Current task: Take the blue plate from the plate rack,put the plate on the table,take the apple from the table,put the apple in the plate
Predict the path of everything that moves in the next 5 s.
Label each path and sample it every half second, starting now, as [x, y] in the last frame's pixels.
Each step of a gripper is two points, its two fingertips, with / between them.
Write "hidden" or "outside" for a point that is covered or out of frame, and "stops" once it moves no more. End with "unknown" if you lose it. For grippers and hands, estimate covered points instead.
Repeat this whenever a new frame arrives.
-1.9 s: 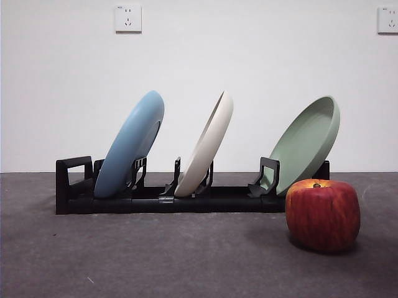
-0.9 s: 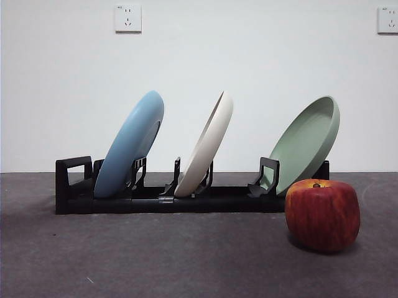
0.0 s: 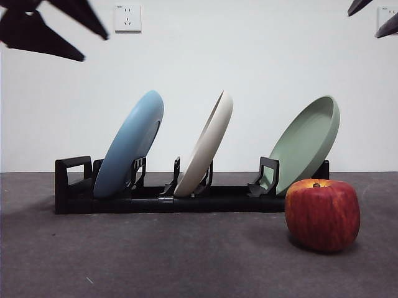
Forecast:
blue plate: [129, 144] [129, 144] [135, 120] [134, 60] [100, 11] [110, 78] [154, 213] [154, 238] stops
red apple: [323, 215] [323, 215] [323, 215] [323, 215] [323, 215] [323, 215] [323, 215] [323, 215] [323, 215] [320, 208] [279, 143]
left gripper: [84, 60]/[107, 39] [130, 79]/[155, 65] [146, 73]/[161, 68] [157, 32]/[165, 32] outside [165, 50]/[162, 61] [212, 205]/[208, 222] [223, 223]/[217, 235] outside outside outside
right gripper: [348, 16]/[376, 37] [350, 17]/[378, 40] [352, 22]/[381, 45] [354, 25]/[384, 47] [355, 27]/[385, 49] [361, 34]/[392, 57] [360, 35]/[392, 60] [329, 34]/[364, 61] [283, 98]/[345, 117] [286, 243]/[348, 223] [248, 171]/[301, 163]

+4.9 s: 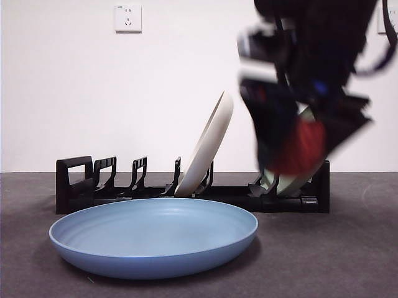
red apple: [294, 145] [179, 127] [173, 208] [173, 208] [167, 208] stops
right gripper: [262, 174]/[316, 164] [144, 151]/[198, 157] [143, 240]/[198, 233] [139, 218]/[201, 211] [160, 94]/[214, 109] outside outside [303, 109]/[306, 114] stops

